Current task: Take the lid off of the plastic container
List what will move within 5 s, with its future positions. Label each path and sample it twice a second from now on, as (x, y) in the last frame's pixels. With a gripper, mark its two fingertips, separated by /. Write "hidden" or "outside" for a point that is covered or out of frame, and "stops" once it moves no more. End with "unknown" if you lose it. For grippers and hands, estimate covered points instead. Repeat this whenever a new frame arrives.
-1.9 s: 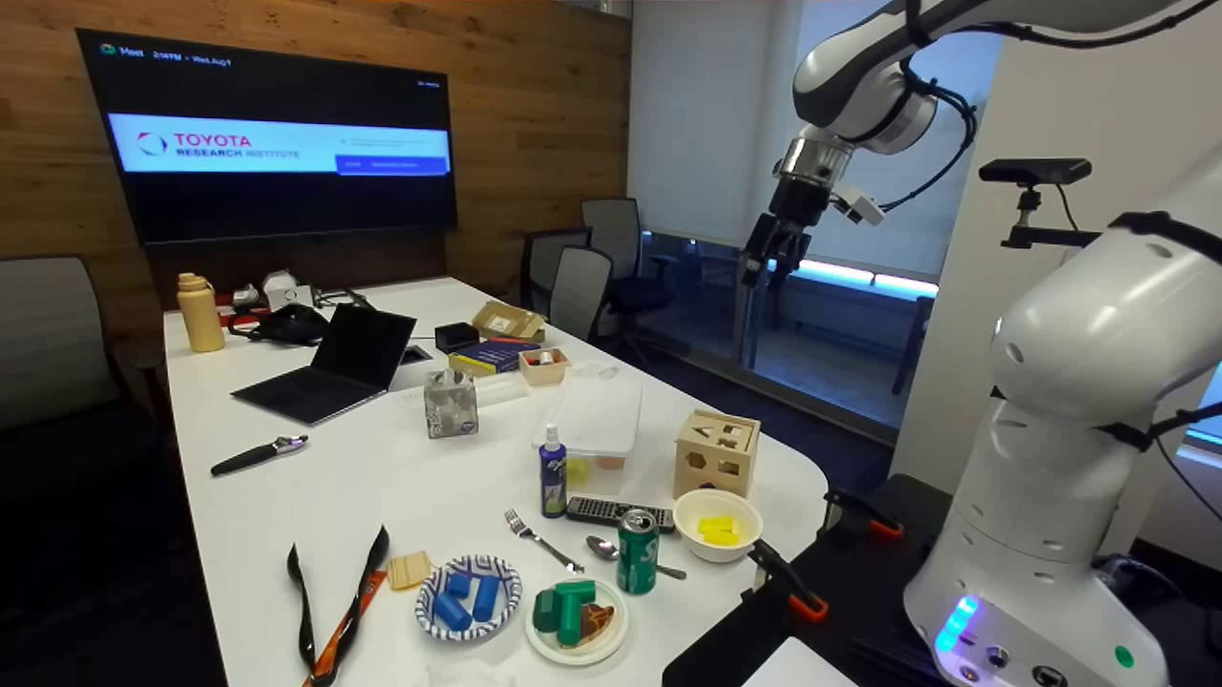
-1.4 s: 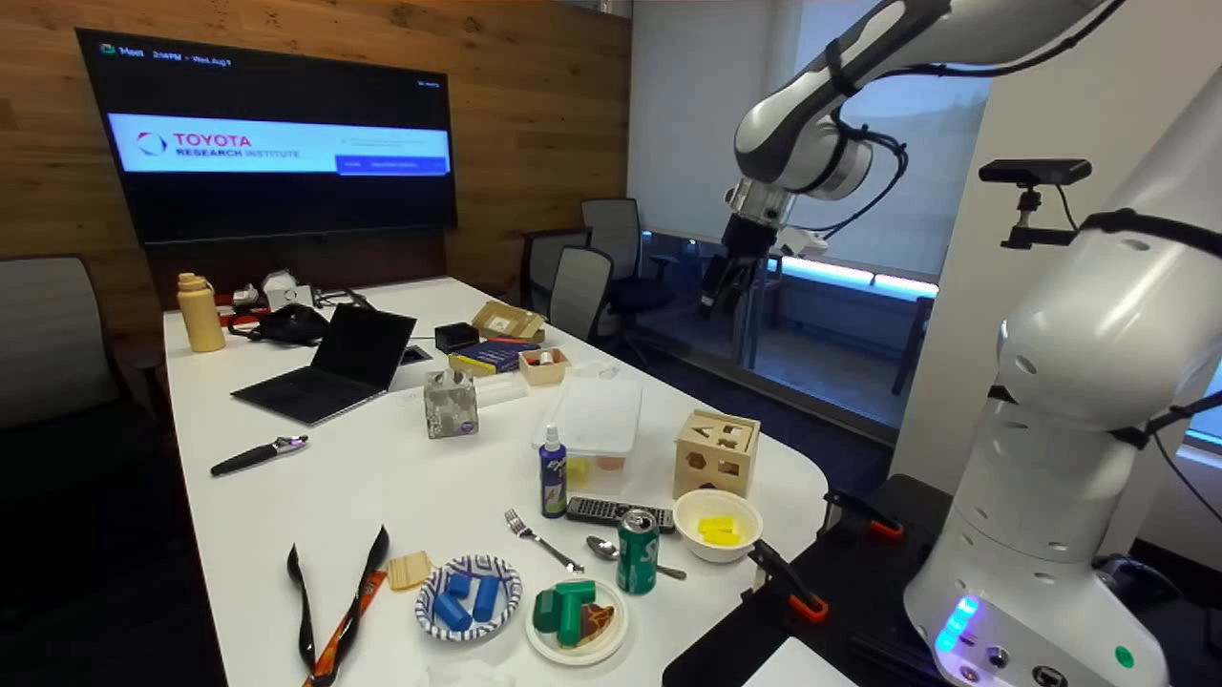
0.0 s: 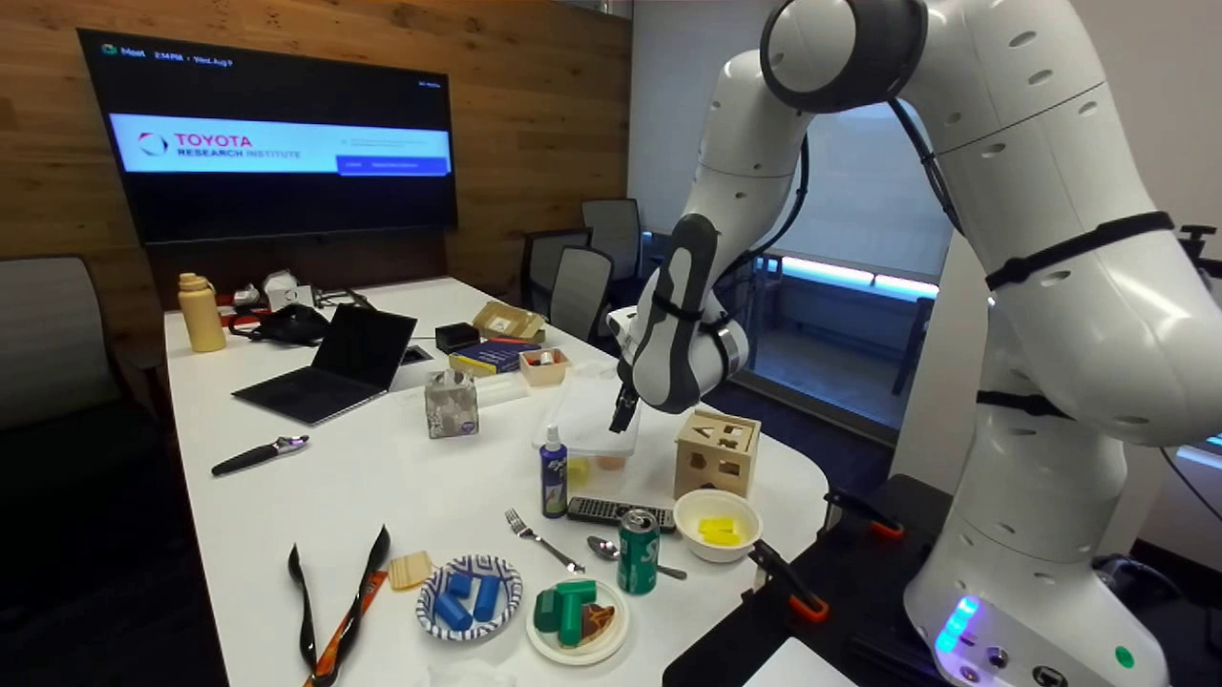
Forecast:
gripper: (626, 391)/(617, 427) (614, 408)/(605, 444) (617, 418)/(607, 455) (614, 427)/(604, 462) (607, 437)/(603, 456) (601, 440)/(599, 450) (611, 447)/(608, 454) (612, 447)/(608, 453) (606, 440)/(597, 456) (605, 418)/(594, 451) (604, 431)/(593, 470)

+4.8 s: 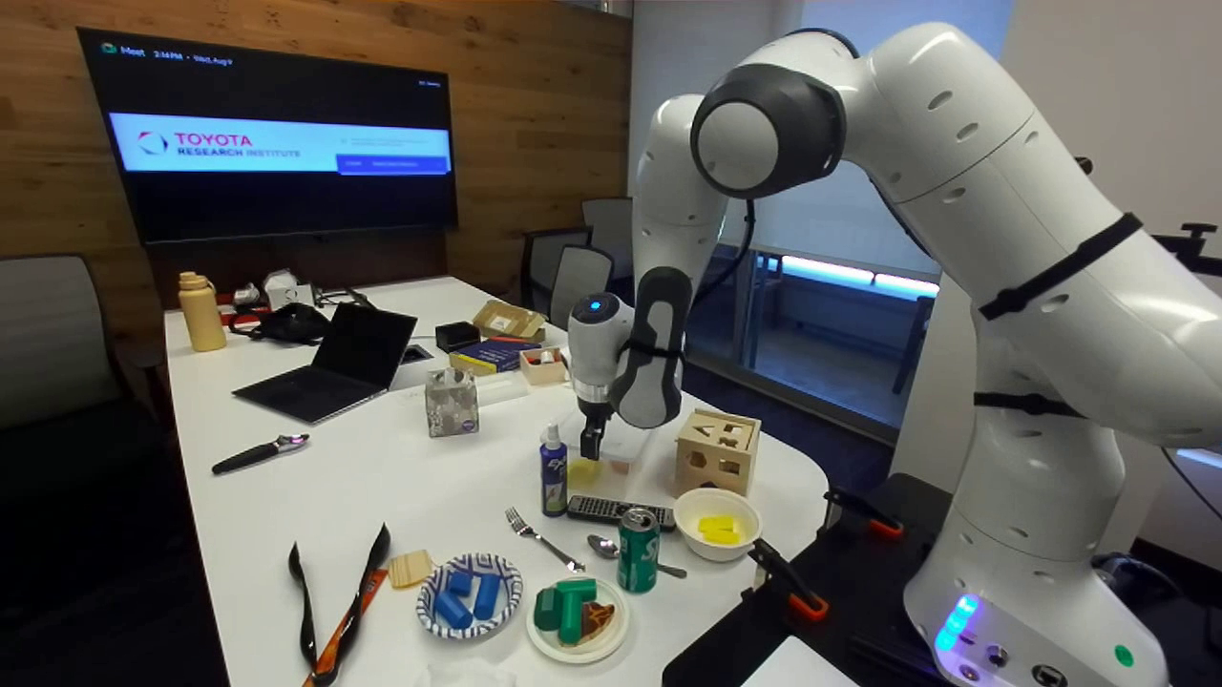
gripper: (604, 420)/(593, 457) (606, 437)/(596, 476) (609, 439)/(601, 464) (607, 447)/(602, 461) (608, 453)/(603, 466) (605, 451)/(600, 463) (608, 453)/(602, 463) (618, 457)/(613, 465) (630, 461)/(626, 468) stops

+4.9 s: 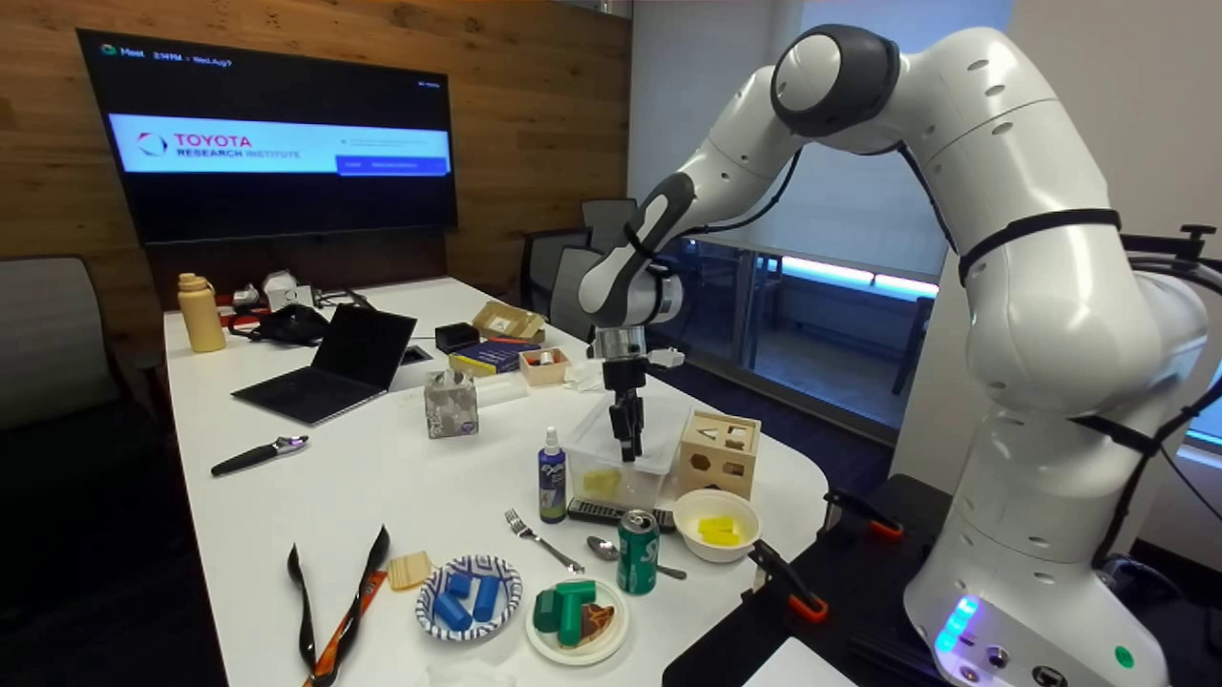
gripper: (636, 455)/(630, 461) (614, 434)/(601, 456) (620, 427)/(605, 458) (625, 434)/(609, 470) (627, 436)/(610, 474) (624, 444)/(610, 471) (620, 442)/(611, 460) (620, 441)/(612, 457) (628, 439)/(620, 454) (628, 429)/(619, 441) (632, 422)/(616, 440)

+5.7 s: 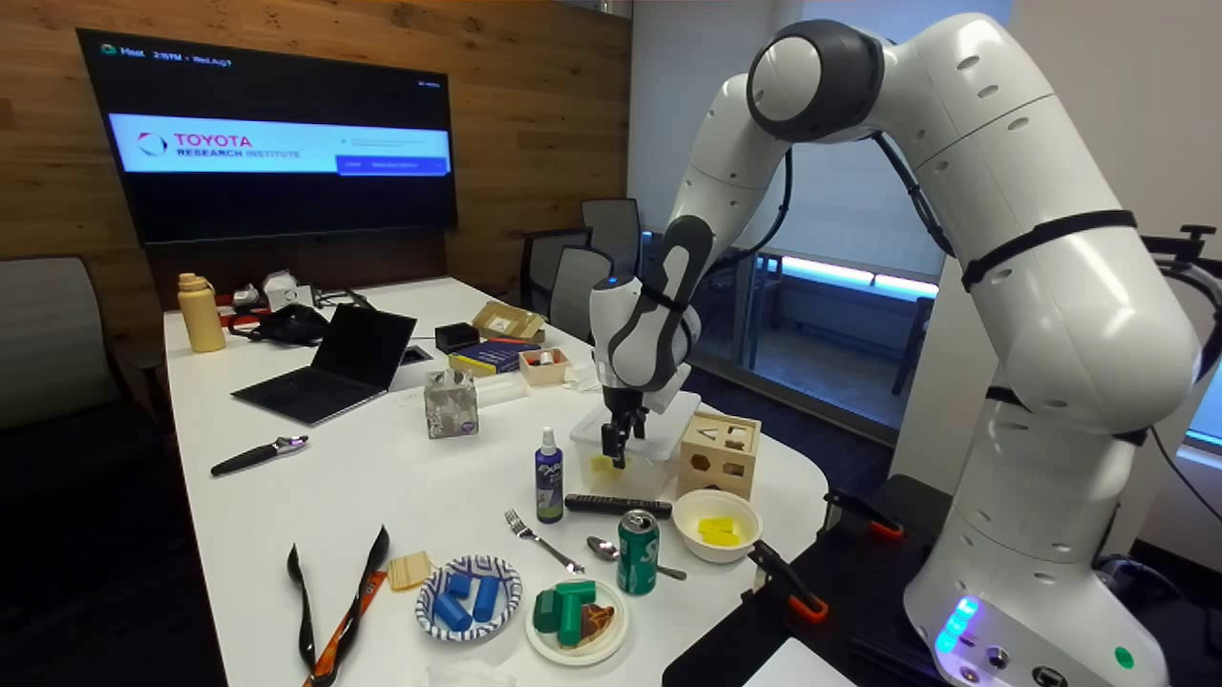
gripper: (638, 437)/(620, 465) (621, 429)/(607, 465) (616, 422)/(602, 462) (627, 418)/(612, 458) (632, 436)/(624, 455) (629, 440)/(624, 452) (628, 435)/(622, 446) (624, 435)/(618, 444) (623, 430)/(618, 439) (621, 429)/(616, 437) (618, 420)/(612, 429)

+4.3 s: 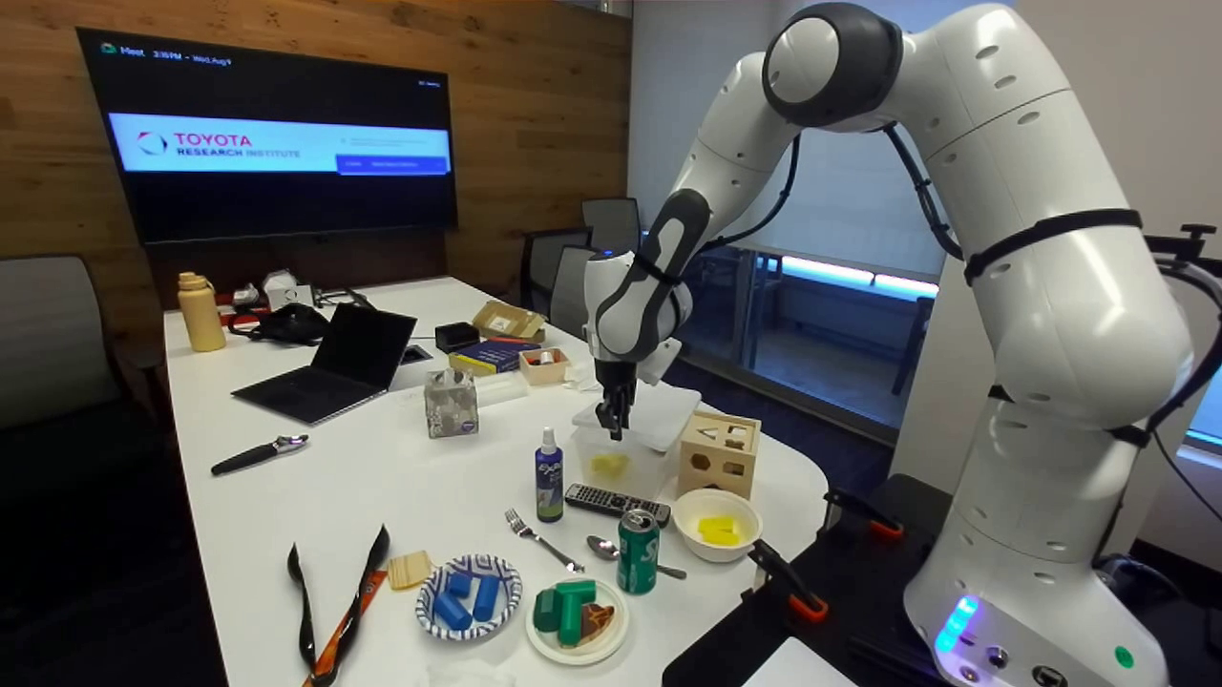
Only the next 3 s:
translucent white plastic lid: (638, 414) (635, 410) (630, 397) (627, 386) (629, 382) (635, 385) (640, 387)
gripper: (622, 429)/(617, 438) (620, 424)/(614, 433) (615, 407)/(609, 417) (606, 380)/(600, 391) (608, 351)/(601, 362) (612, 353)/(605, 365) (623, 365)/(605, 391)

